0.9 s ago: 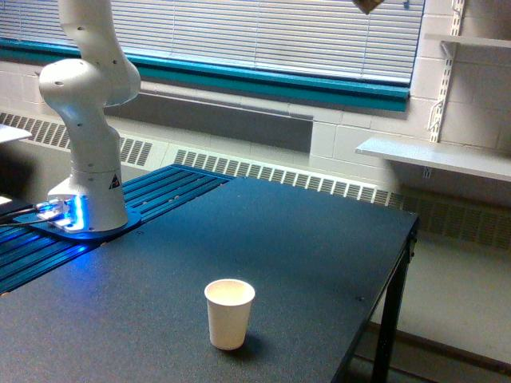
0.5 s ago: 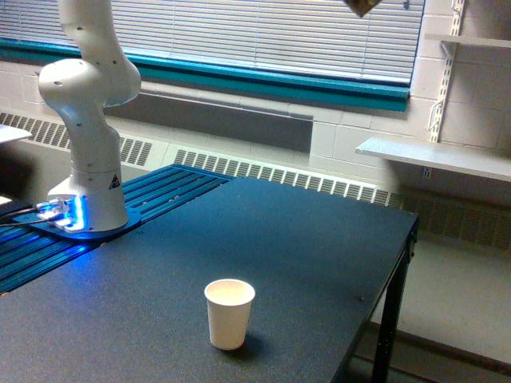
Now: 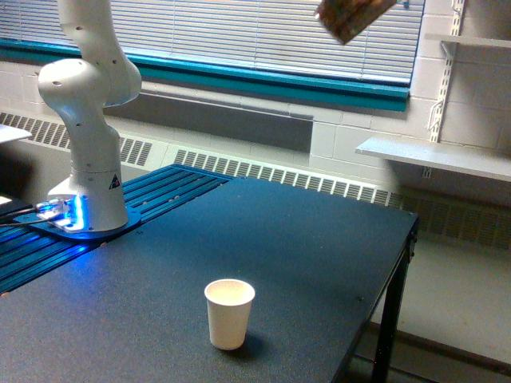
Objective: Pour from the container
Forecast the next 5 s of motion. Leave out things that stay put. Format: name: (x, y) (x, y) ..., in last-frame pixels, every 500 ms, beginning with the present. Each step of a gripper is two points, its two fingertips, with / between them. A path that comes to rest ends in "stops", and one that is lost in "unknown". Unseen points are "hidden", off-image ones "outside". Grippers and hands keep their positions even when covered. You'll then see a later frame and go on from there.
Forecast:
clear plastic container: (358, 8) (326, 47) (286, 92) (235, 147) (206, 184) (189, 205) (183, 216) (180, 225) (179, 231) (179, 234) (181, 236)
brown almonds: (350, 16) (315, 65) (274, 114) (225, 163) (194, 197) (175, 216) (169, 225) (166, 232) (166, 236) (168, 239) (171, 241)
gripper: (355, 0)/(357, 2) (324, 51)/(326, 53) (283, 99)/(285, 100) (234, 152)/(236, 153) (204, 184)/(206, 184) (187, 209)/(189, 209) (173, 219)/(175, 220) (171, 226)/(174, 227) (176, 230)/(178, 230) stops

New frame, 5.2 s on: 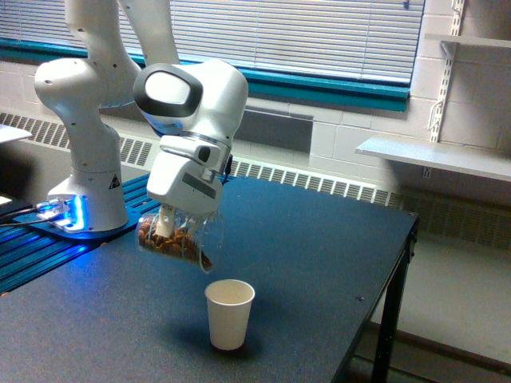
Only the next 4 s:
clear plastic container: (181, 238) (182, 240) (184, 242) (185, 241) (184, 239) (186, 237) (188, 233) (190, 229) (191, 227)
brown almonds: (172, 242) (178, 247) (181, 249) (183, 251) (184, 251) (182, 248) (202, 268) (222, 287) (234, 299)
gripper: (177, 234)/(179, 235) (178, 236)/(180, 237) (181, 237)/(183, 237) (182, 236)/(184, 237) (181, 235)/(183, 236) (183, 231)/(185, 232) (183, 227)/(185, 228) (187, 222)/(188, 223) (189, 221)/(190, 223)

